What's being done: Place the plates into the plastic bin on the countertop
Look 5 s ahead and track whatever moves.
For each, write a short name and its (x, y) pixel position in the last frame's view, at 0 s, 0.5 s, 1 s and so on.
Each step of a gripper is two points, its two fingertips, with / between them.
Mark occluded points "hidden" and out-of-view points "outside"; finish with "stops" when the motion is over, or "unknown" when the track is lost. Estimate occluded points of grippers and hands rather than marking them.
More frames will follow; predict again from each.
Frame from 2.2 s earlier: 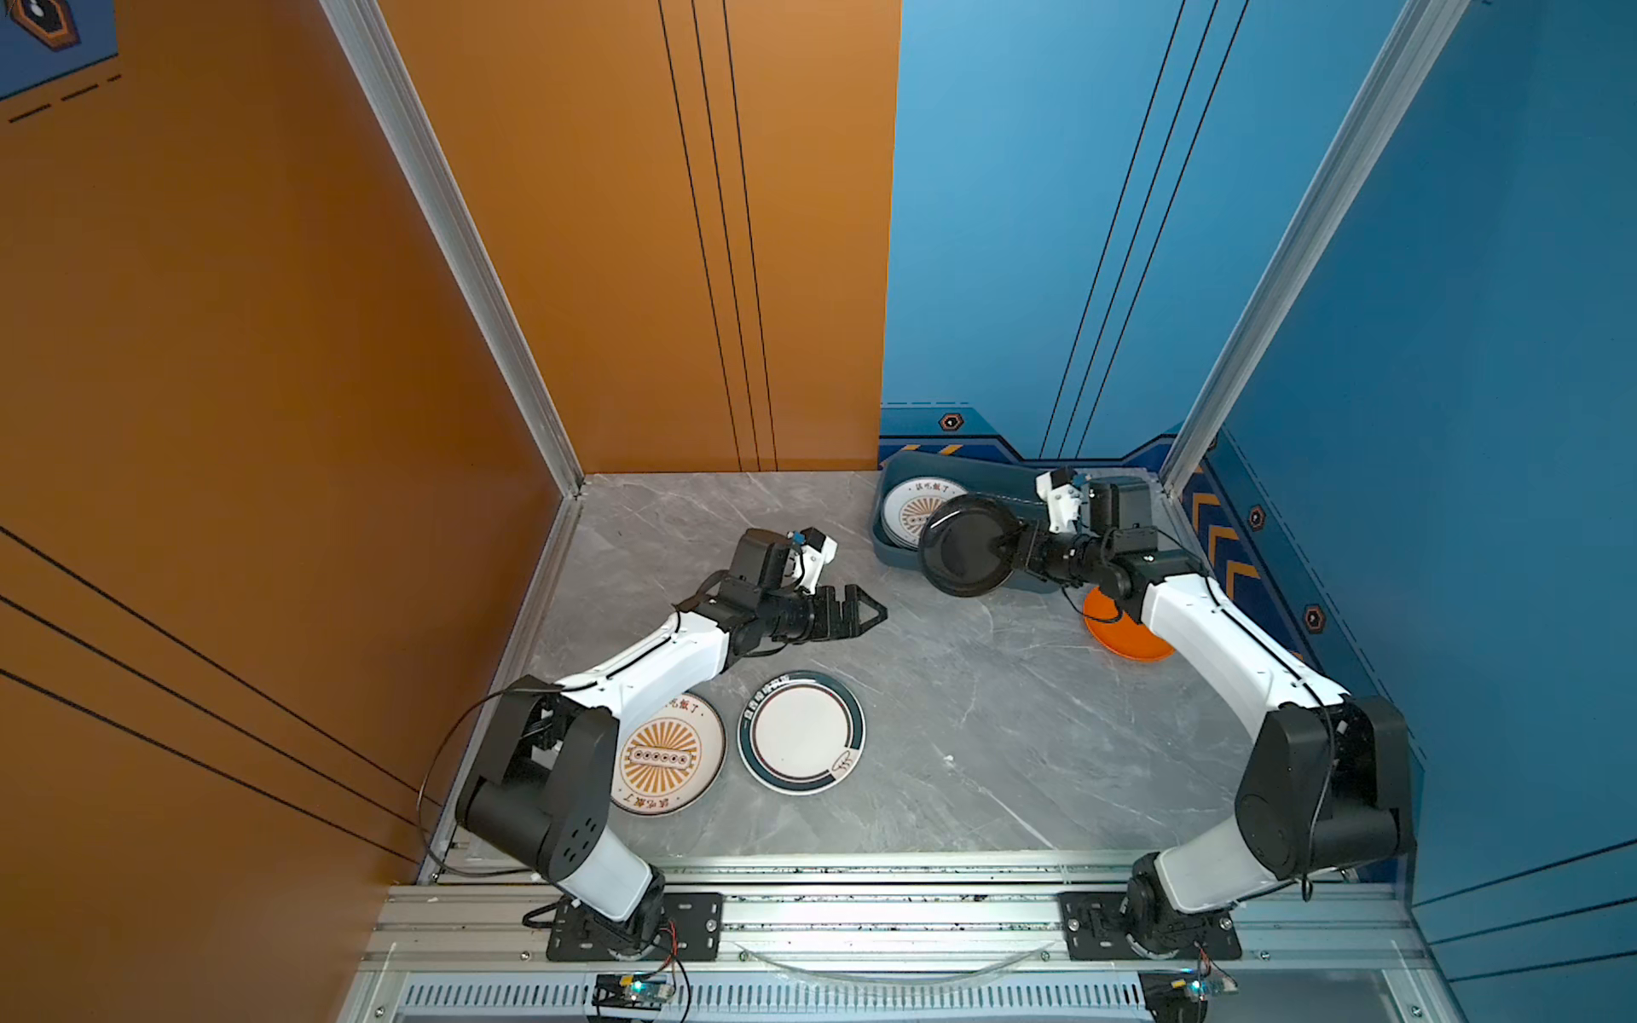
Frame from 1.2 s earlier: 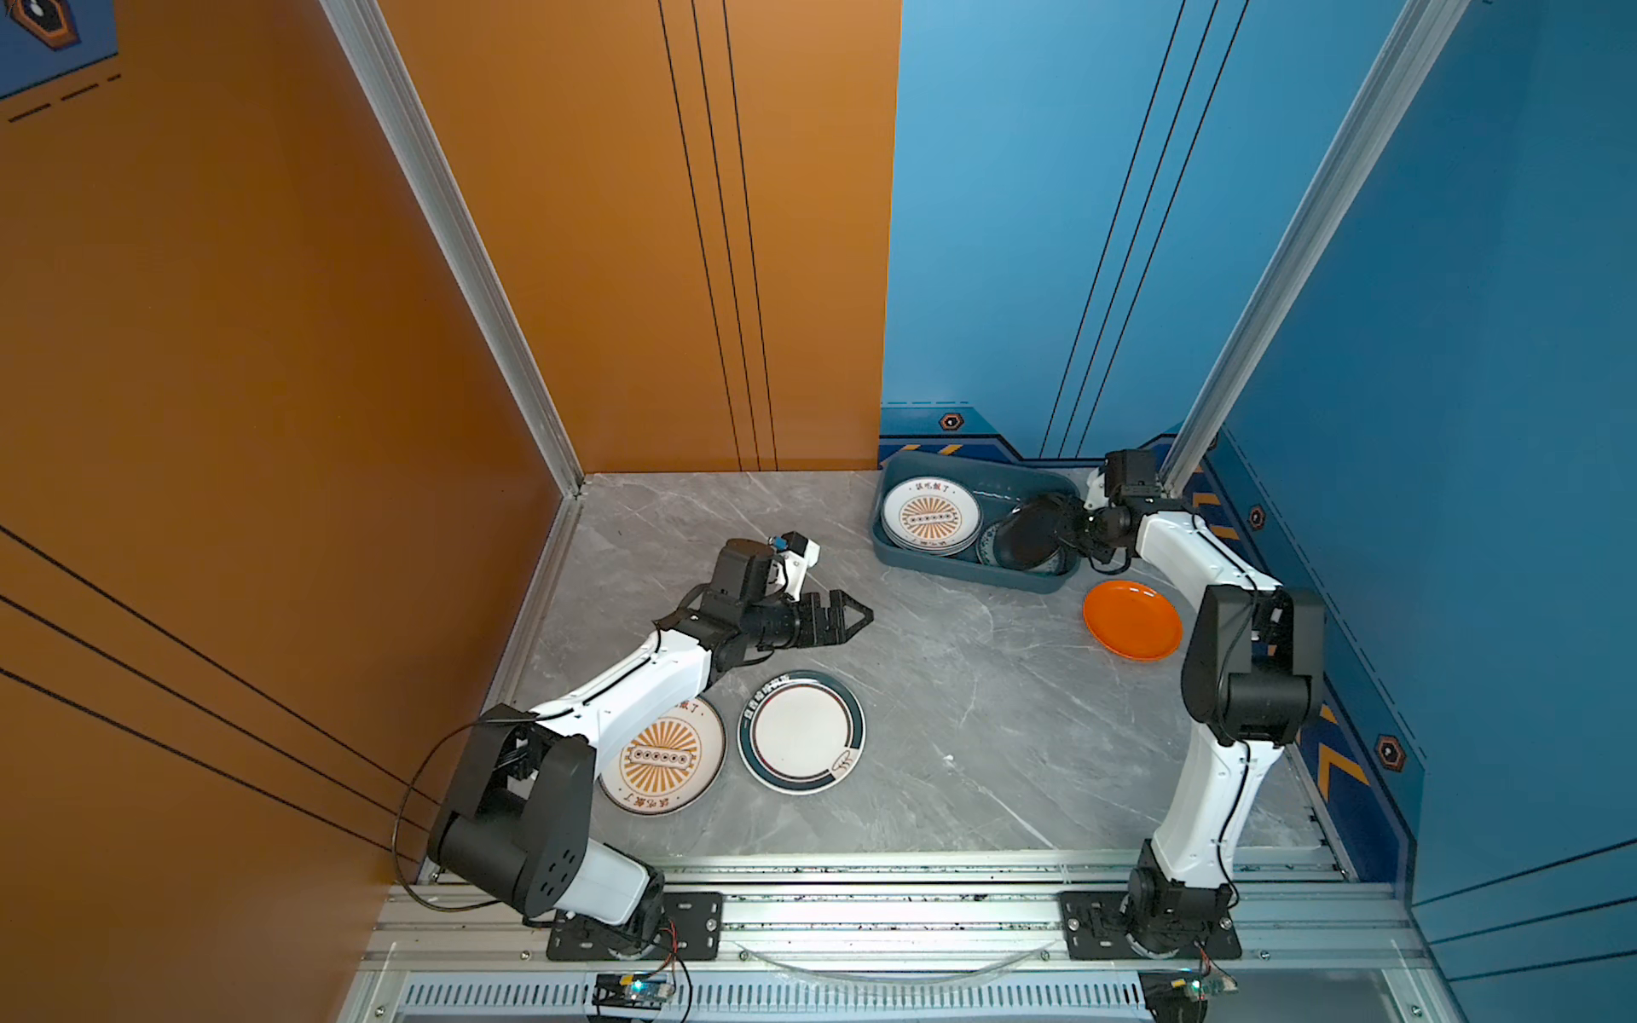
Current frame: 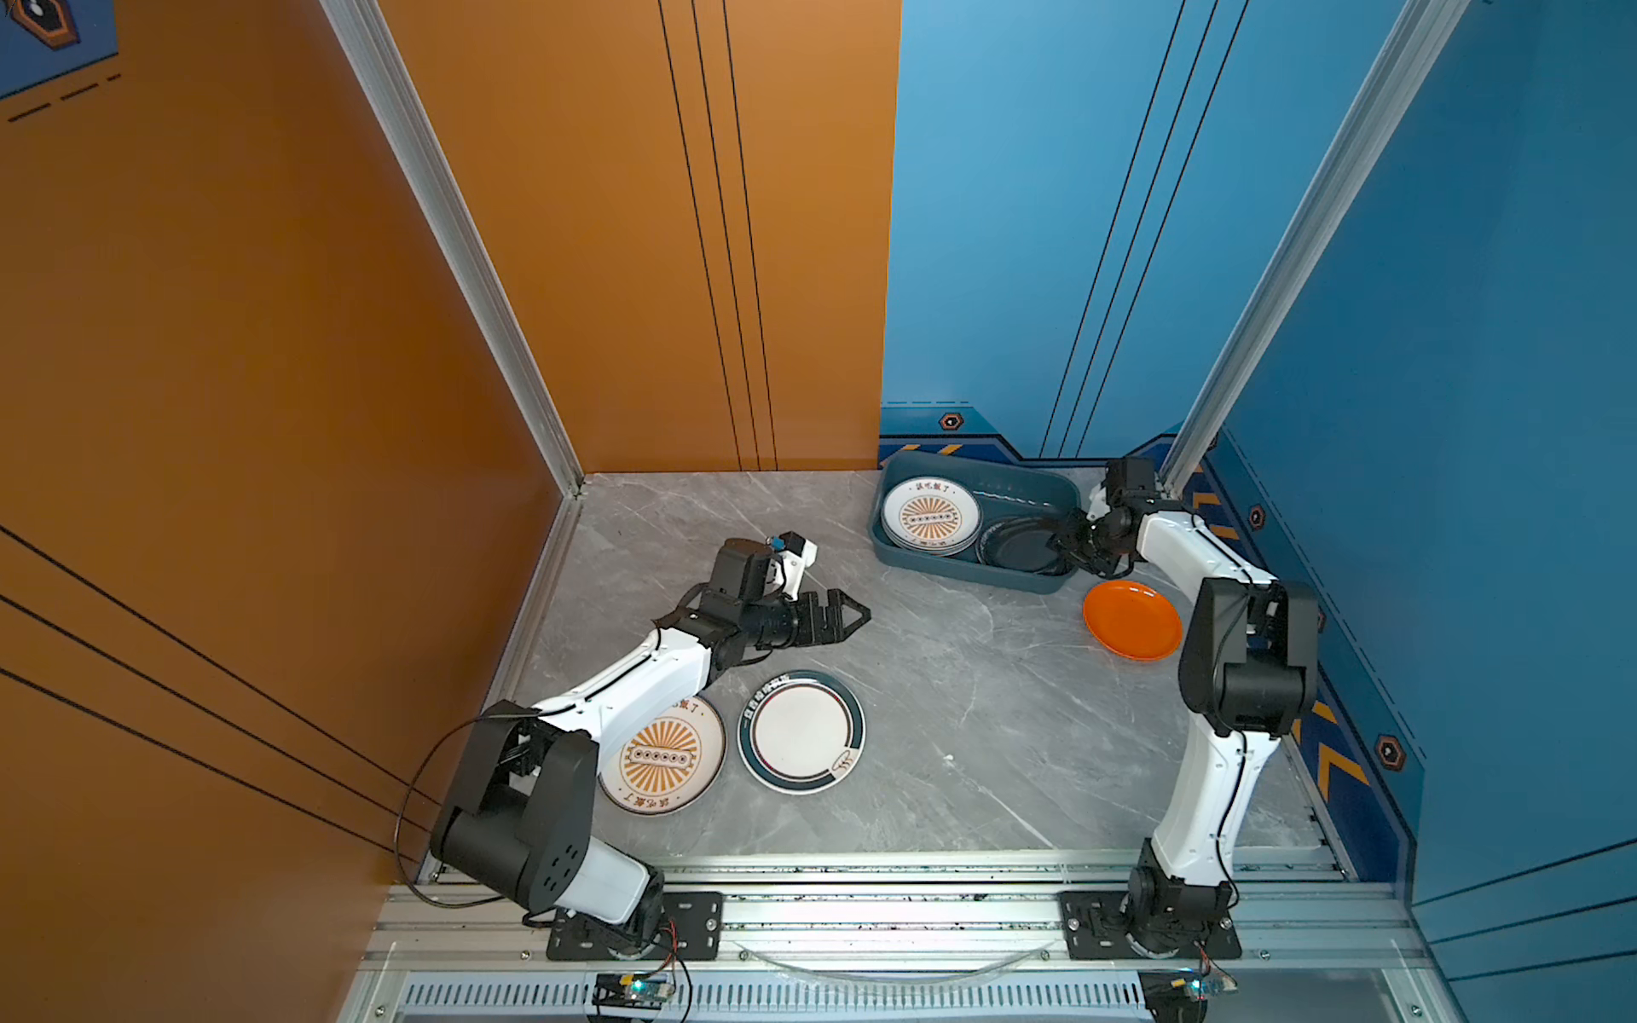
orange plate: (1131, 619) (1131, 619) (1131, 619) (1131, 619) (1131, 619) (1129, 614) (1118, 615) (1101, 620) (1056, 627) (1003, 632) (972, 639)
robot's left gripper: (825, 622)/(868, 615) (827, 623)/(870, 617) (864, 636)/(907, 633) (921, 638)/(965, 638) (934, 637)/(978, 637) (920, 638)/(963, 635) (912, 634)/(954, 631) (913, 635)/(955, 631) (926, 638)/(967, 637) (935, 638)/(973, 638) (946, 647)/(956, 647)
robot's right gripper: (1049, 543)/(1066, 555) (1055, 543)/(1075, 554) (1075, 548)/(1096, 561) (1153, 631)/(1175, 651) (1143, 655)/(1157, 678) (1143, 638)/(1152, 658) (1143, 642)/(1144, 644) (1130, 651)/(1131, 653) (1094, 650)/(1095, 652) (1045, 649)/(1046, 650) (1014, 654)/(1015, 655)

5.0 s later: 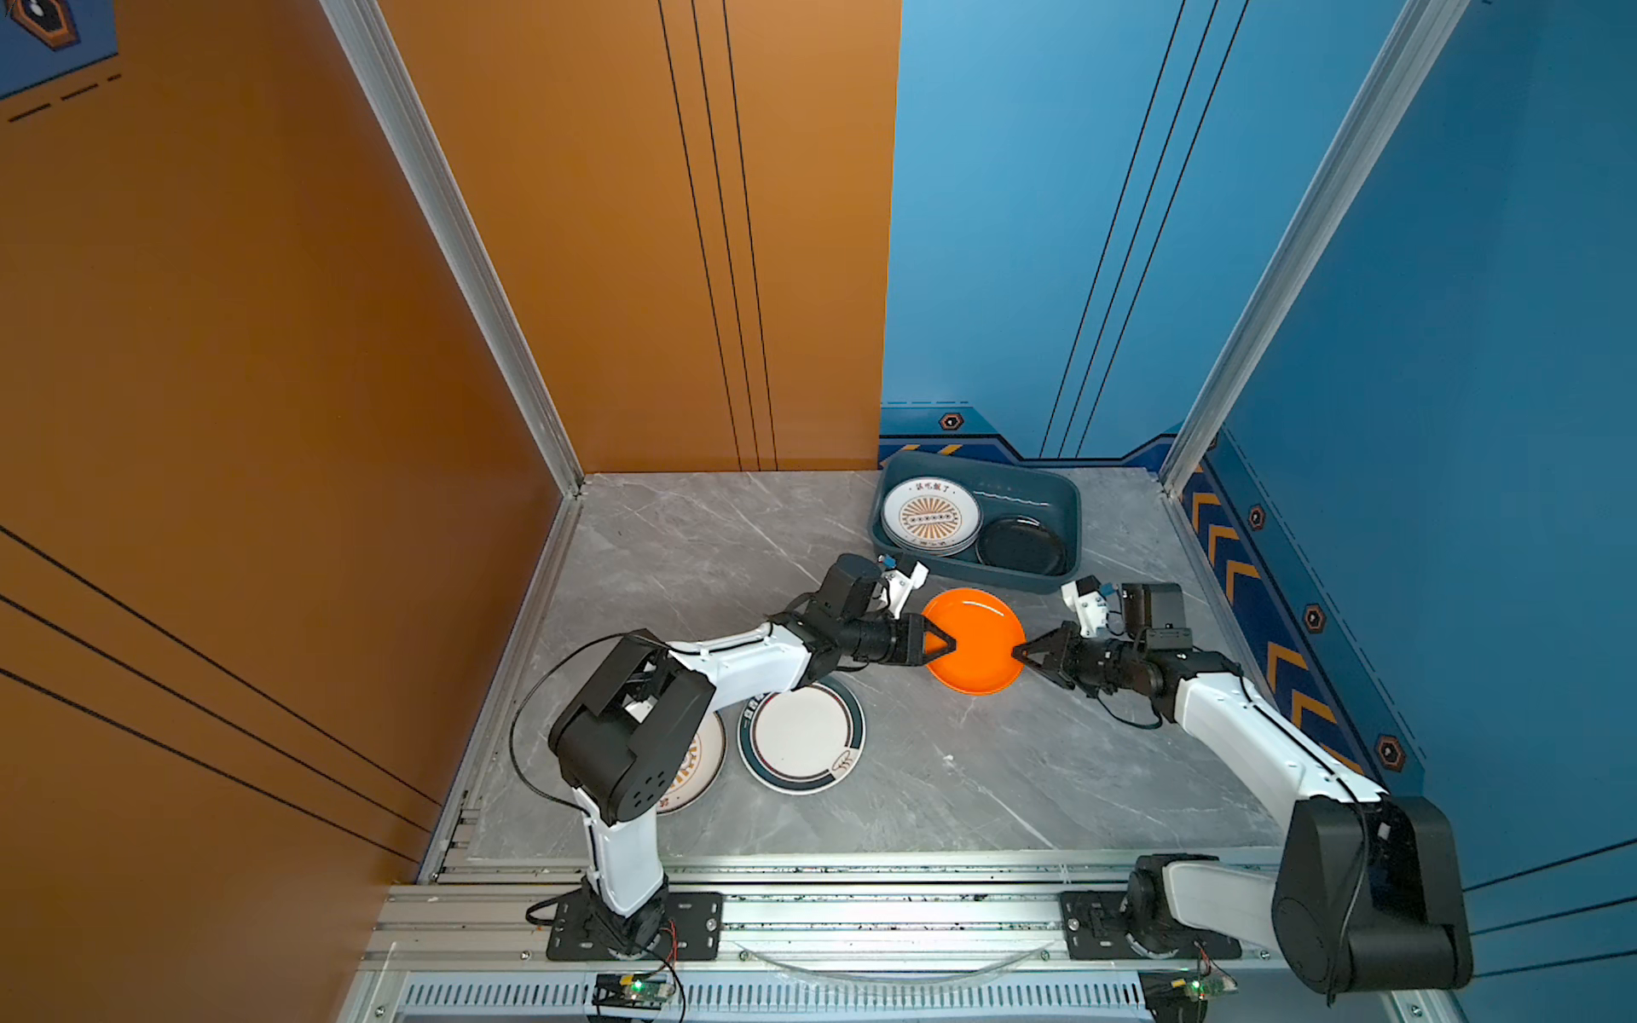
orange plate: (972, 639) (972, 638) (971, 637) (964, 629) (977, 595) (1011, 546) (1024, 532) stops
robot's left gripper: (946, 647)/(956, 647) (949, 640)/(952, 640) (945, 639)/(948, 638) (932, 641)/(953, 637) (898, 632)/(938, 634) (819, 627)/(867, 626) (769, 644)/(818, 634) stops
robot's right gripper: (1014, 654)/(1015, 655) (993, 640)/(1002, 647) (978, 621)/(981, 623) (972, 628)/(973, 629) (991, 580)/(993, 581) (1038, 535)/(1041, 537) (1045, 522)/(1048, 524) (1047, 526)/(1050, 528) (1049, 534)/(1052, 537) (1045, 536)/(1060, 549) (1064, 536)/(1084, 549)

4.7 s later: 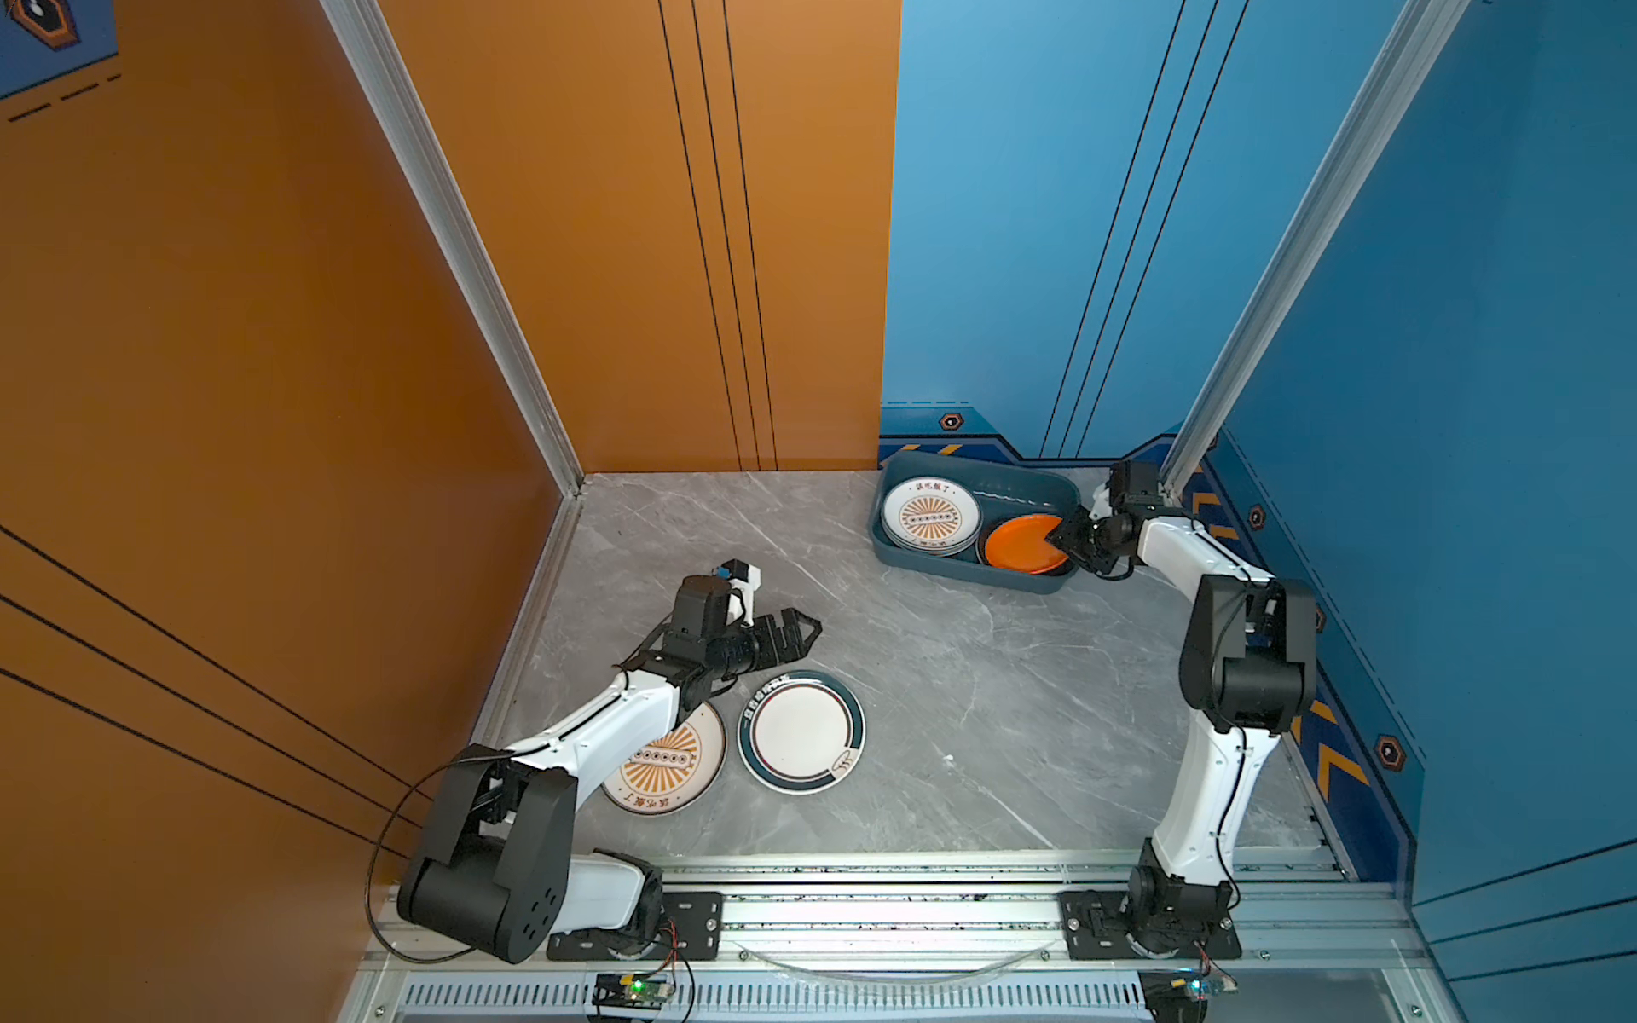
white plate with green rim: (801, 731) (801, 731) (801, 731) (801, 731) (801, 731) (798, 730) (792, 727) (836, 683) (874, 653) (889, 647) (896, 643)
robot's left gripper: (773, 641)/(818, 627) (773, 641)/(818, 627) (762, 639)/(808, 624) (755, 638)/(802, 619) (755, 637)/(801, 617) (747, 634)/(792, 613) (742, 633)/(787, 611) (757, 636)/(798, 616) (813, 643)/(844, 629) (849, 635)/(859, 627) (861, 629)/(862, 627)
robot's right gripper: (1049, 537)/(1066, 550) (1074, 539)/(1095, 552) (1017, 595)/(1038, 604) (934, 681)/(953, 688) (878, 706)/(897, 712) (834, 714)/(848, 719) (837, 713)/(838, 714) (893, 667)/(894, 667) (927, 644)/(929, 645) (943, 647)/(944, 648) (945, 642)/(947, 643)

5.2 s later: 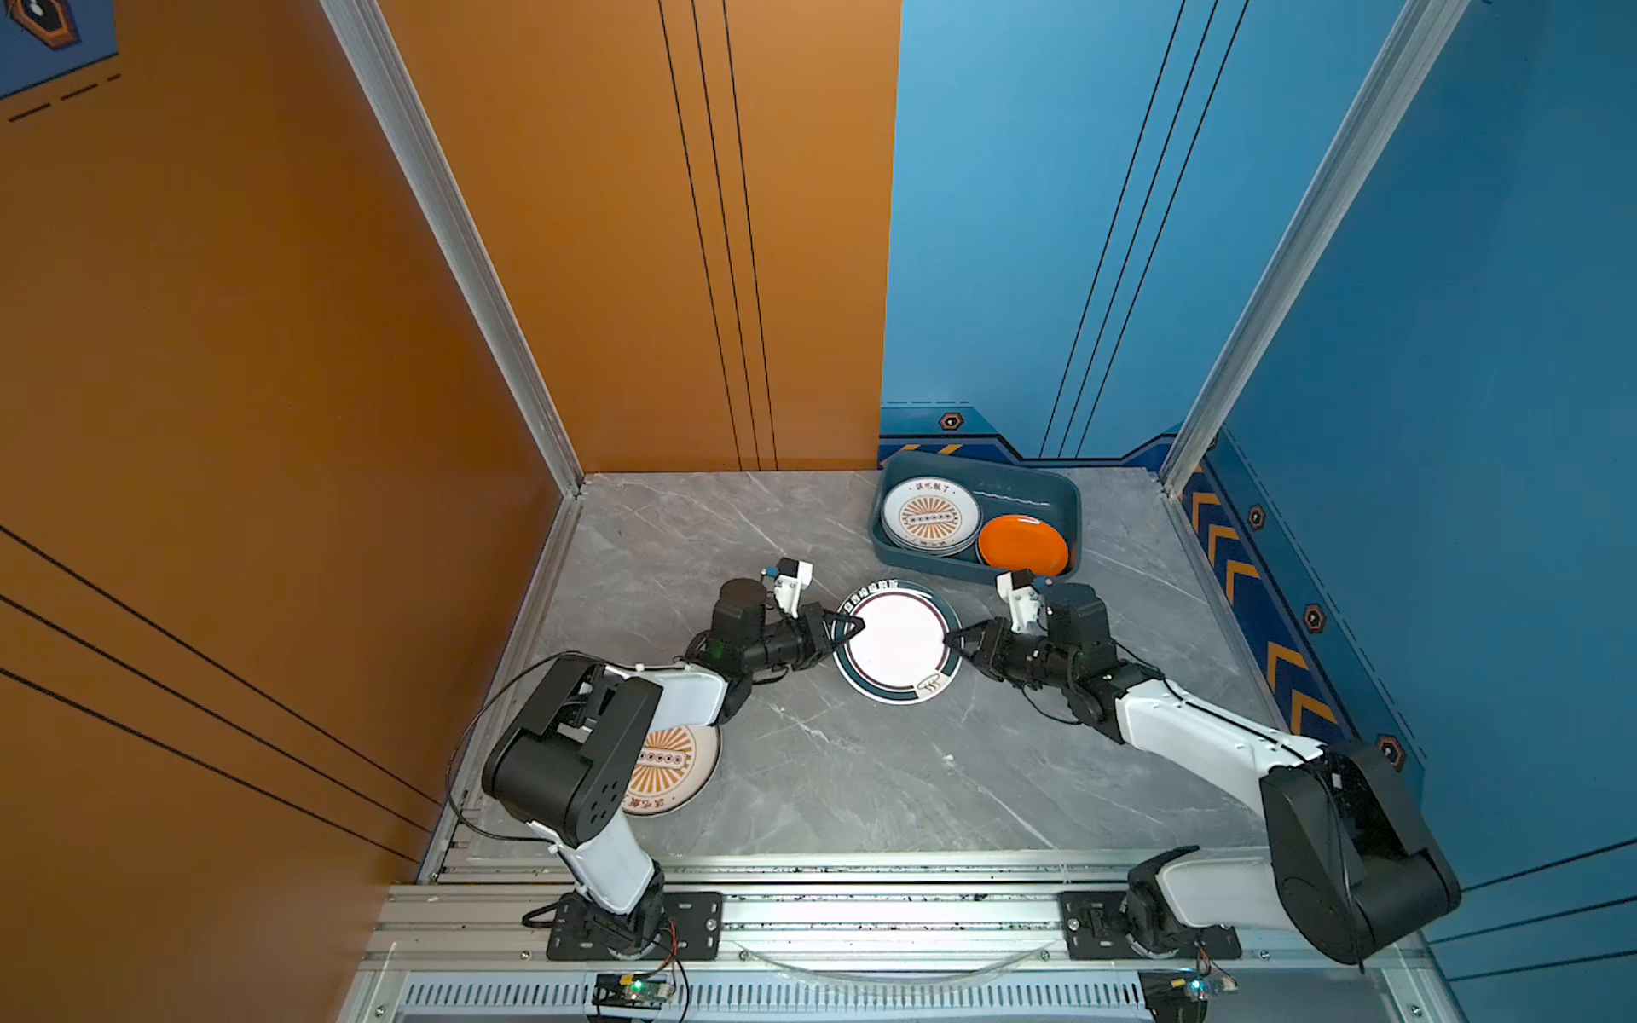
white plate with green rim: (898, 642) (906, 639) (916, 624) (956, 558) (962, 516) (955, 514) (949, 514) stops
robot's left gripper: (863, 627)/(865, 625) (875, 621)/(877, 620) (878, 627)/(889, 618) (861, 632)/(890, 618) (775, 615)/(819, 603) (747, 630)/(791, 611) (746, 626)/(788, 606) (747, 626)/(789, 606) (747, 627)/(789, 607) (708, 629)/(751, 602) (667, 623)/(710, 589)
robot's right gripper: (944, 640)/(949, 643) (936, 638)/(942, 642) (940, 632)/(942, 634) (987, 562)/(988, 564) (990, 513)/(992, 515) (977, 525)/(978, 527) (968, 513)/(973, 523) (965, 513)/(977, 530) (976, 527)/(998, 543) (924, 531)/(948, 539) (806, 679)/(828, 684)

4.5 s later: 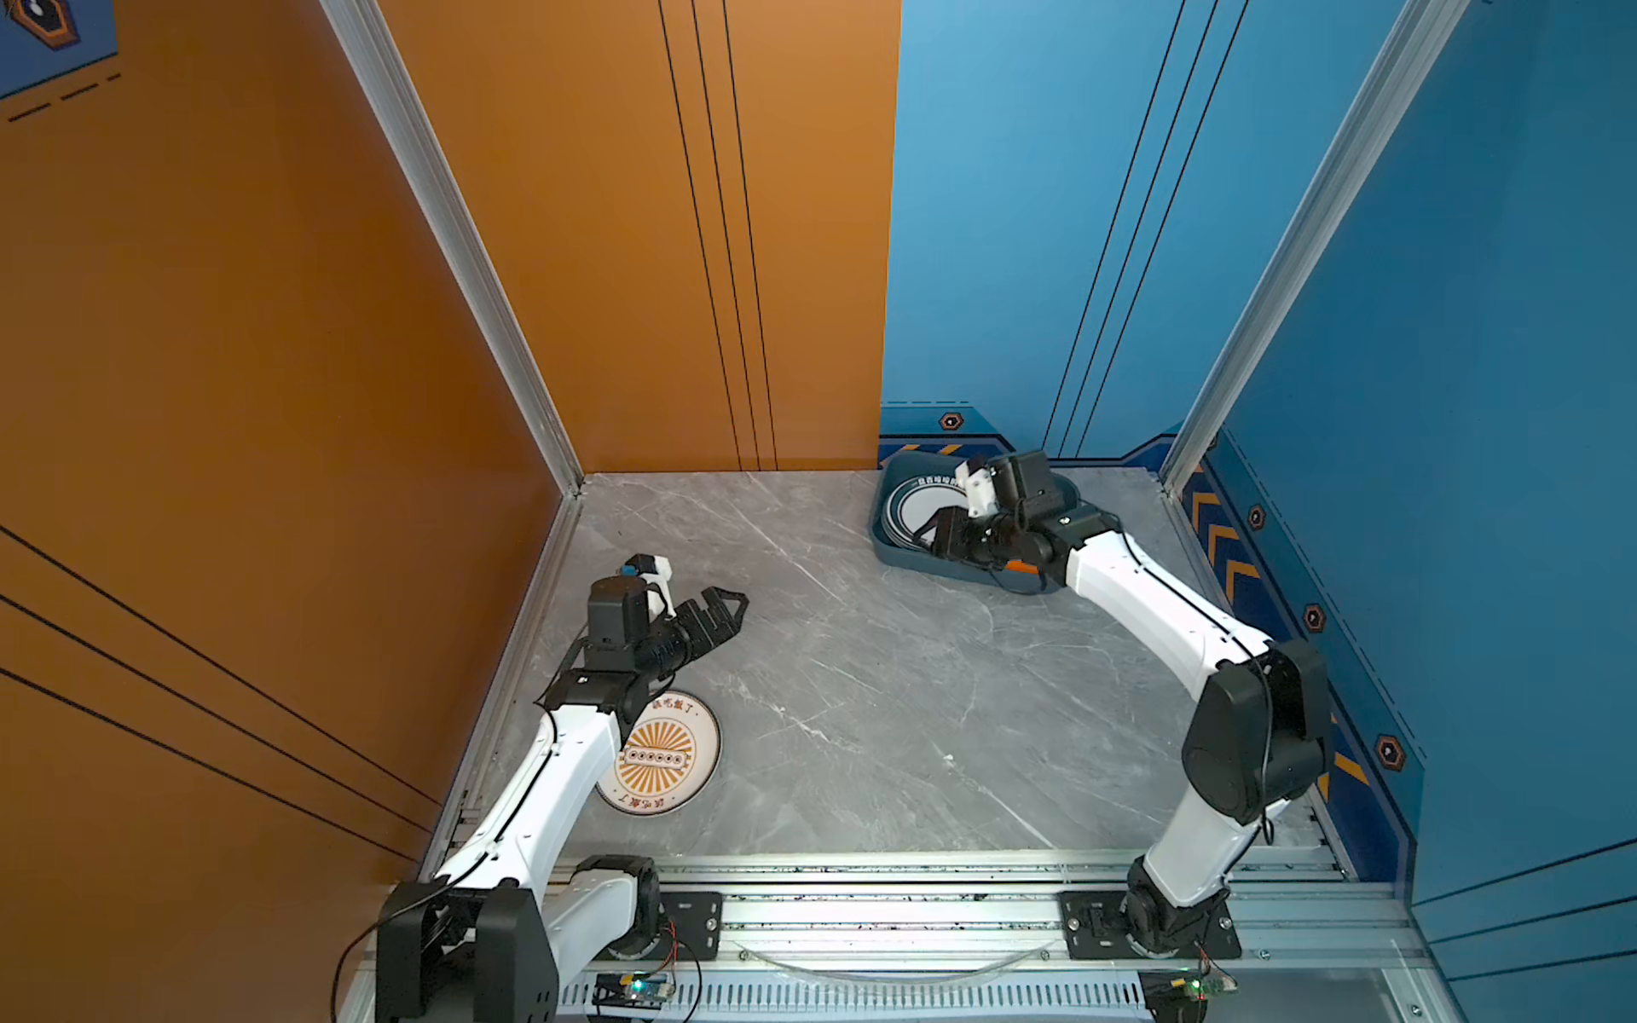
white plate with orange sunburst: (655, 752) (655, 752) (655, 752) (655, 752) (654, 751) (658, 747) (751, 711) (843, 665) (900, 636) (902, 623) (906, 621)
robot's left gripper: (703, 628)/(745, 600) (667, 623)/(710, 589) (664, 623)/(706, 588) (660, 622)/(702, 586) (656, 631)/(696, 594) (655, 632)/(694, 595) (674, 629)/(713, 596) (741, 646)/(782, 621) (829, 639)/(862, 626) (866, 625)/(877, 619) (870, 616)/(872, 615)
robot's right gripper: (915, 540)/(939, 548) (801, 683)/(823, 688) (757, 718)/(778, 725) (713, 731)/(733, 738) (696, 737)/(709, 742) (708, 740)/(710, 741) (802, 707)/(803, 707) (894, 665)/(895, 665) (952, 643)/(953, 644) (955, 634)/(956, 634) (950, 630)/(951, 632)

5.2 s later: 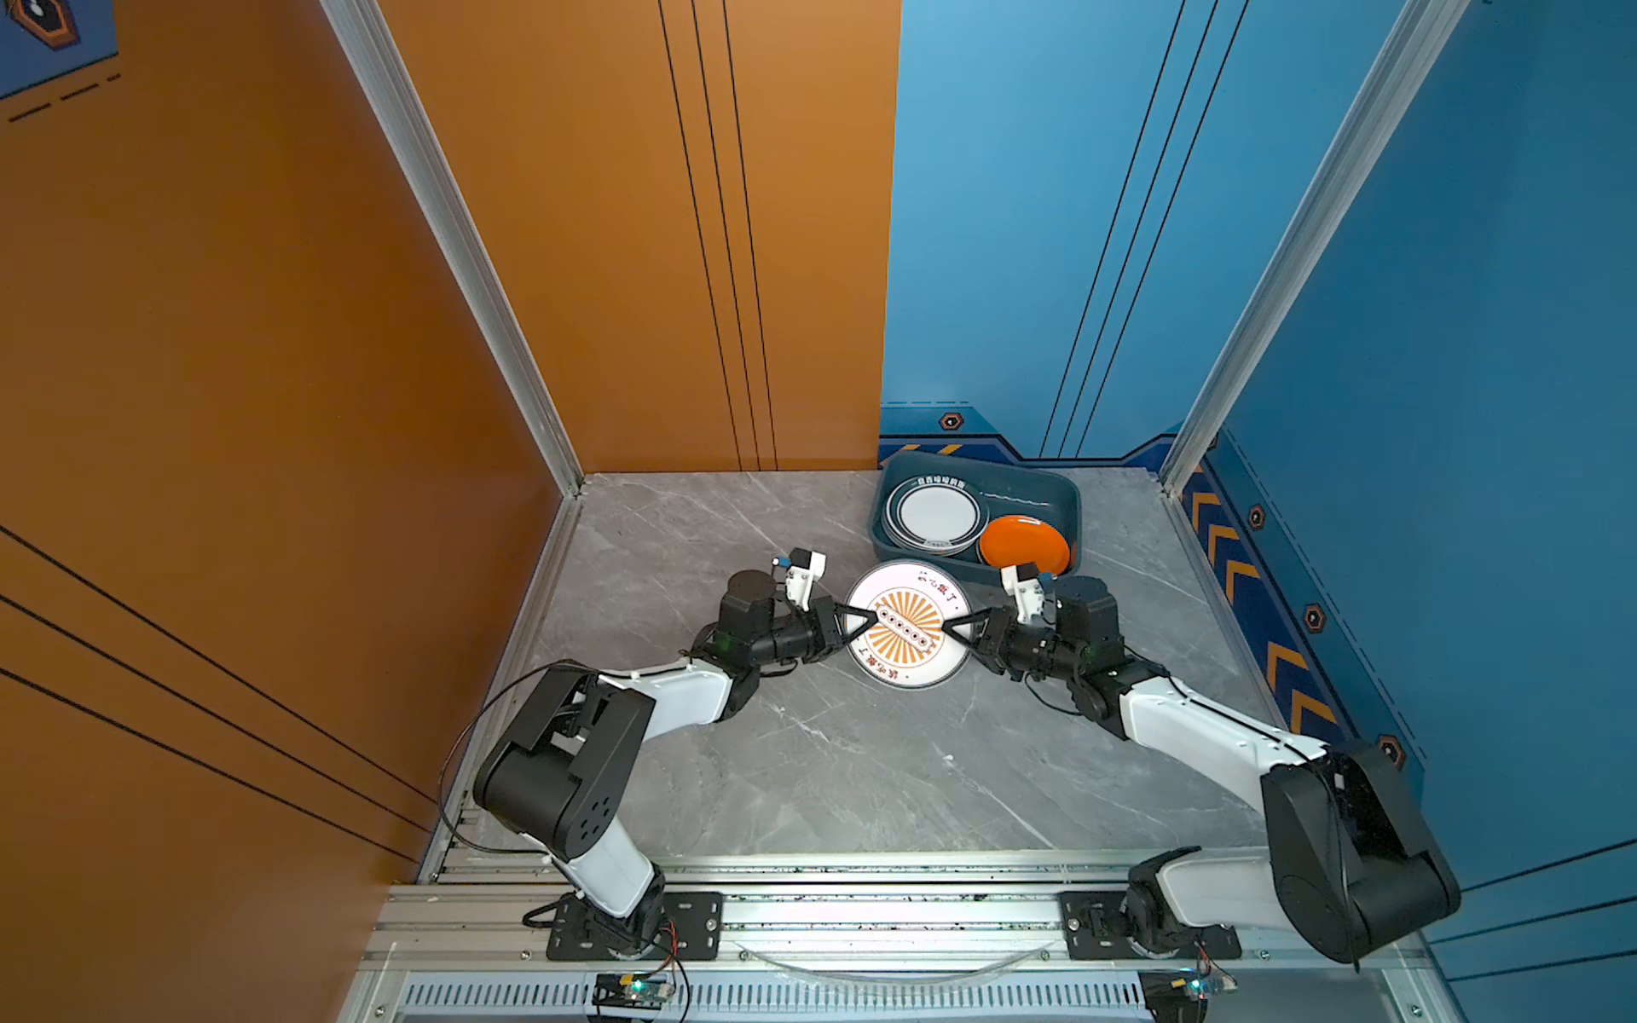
white plate with orange sunburst: (908, 621) (908, 616) (916, 596) (939, 555) (962, 514) (954, 514) stops
robot's left gripper: (876, 620)/(877, 619) (877, 615)/(878, 614) (878, 624)/(895, 613) (849, 626)/(885, 617) (800, 629)/(842, 621) (796, 630)/(838, 621) (792, 628)/(834, 618) (781, 630)/(825, 619) (728, 621)/(782, 607) (629, 652)/(694, 638) (631, 633)/(694, 627)
robot's right gripper: (943, 627)/(949, 634) (935, 622)/(937, 625) (947, 599)/(948, 601) (1000, 529)/(1002, 531) (987, 518)/(988, 520) (973, 517)/(974, 519) (966, 513)/(973, 525) (983, 517)/(997, 530) (1010, 513)/(1028, 525) (1088, 567)/(1124, 578) (1101, 639)/(1149, 653)

